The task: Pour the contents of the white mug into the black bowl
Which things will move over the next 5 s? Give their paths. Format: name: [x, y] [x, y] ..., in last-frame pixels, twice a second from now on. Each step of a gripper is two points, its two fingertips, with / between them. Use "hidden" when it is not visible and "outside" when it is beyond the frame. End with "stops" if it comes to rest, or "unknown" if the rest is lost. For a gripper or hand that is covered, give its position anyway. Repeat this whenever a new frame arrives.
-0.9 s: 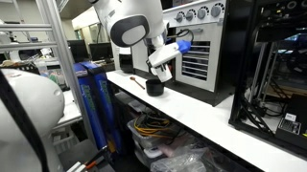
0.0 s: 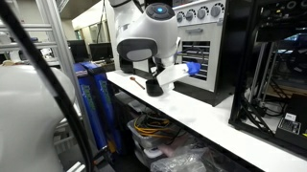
white mug: [167, 84] [168, 86] [170, 89] [170, 91] [170, 93] [170, 93] hidden hidden hidden [170, 93] [170, 93]
gripper: [168, 80]/[167, 81] [170, 84]/[168, 84] [172, 86]/[171, 87] [173, 89]/[171, 89] [172, 90]/[170, 91] [172, 91]/[171, 92] [172, 93]/[171, 93] [172, 94]/[171, 94] [175, 94]/[167, 95] [178, 90]/[163, 93] [173, 83]/[158, 87]

